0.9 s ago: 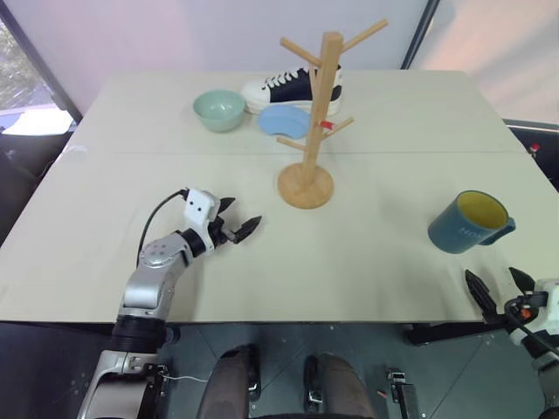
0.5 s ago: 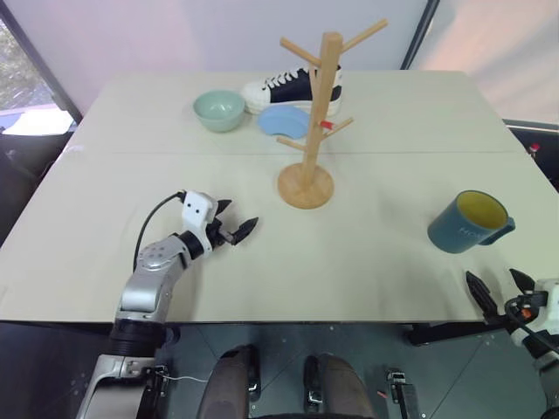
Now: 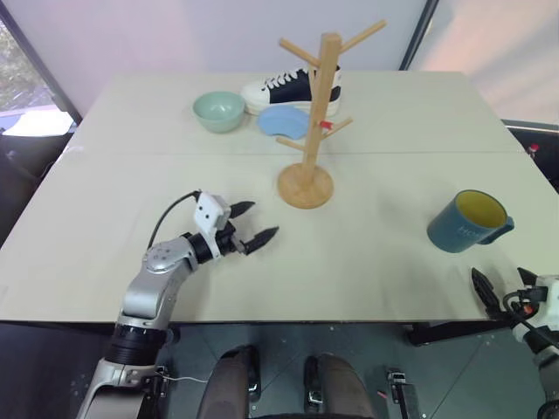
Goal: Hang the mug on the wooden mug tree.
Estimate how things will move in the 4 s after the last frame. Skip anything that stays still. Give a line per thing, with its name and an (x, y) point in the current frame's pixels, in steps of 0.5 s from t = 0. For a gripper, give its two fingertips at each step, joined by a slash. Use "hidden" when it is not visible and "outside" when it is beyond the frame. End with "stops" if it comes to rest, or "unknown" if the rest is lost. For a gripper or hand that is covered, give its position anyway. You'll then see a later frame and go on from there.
teal mug with yellow interior: (469, 222) (466, 219) (466, 219) (412, 201) (358, 182) (315, 165) (305, 154) (302, 152) (299, 155)
left gripper: (255, 203)/(279, 227) (293, 230)/(307, 269) (293, 230)/(307, 269) (269, 209)/(288, 242) (245, 187)/(268, 215) (230, 168)/(257, 194) (234, 162)/(262, 192) (239, 154)/(267, 186) (240, 152)/(267, 184)
right gripper: (473, 268)/(518, 267) (486, 248)/(534, 249) (483, 236)/(528, 237) (429, 201)/(459, 199) (375, 167)/(390, 162) (333, 141)/(339, 134) (321, 131)/(327, 124) (316, 130)/(325, 119) (314, 128)/(338, 104)

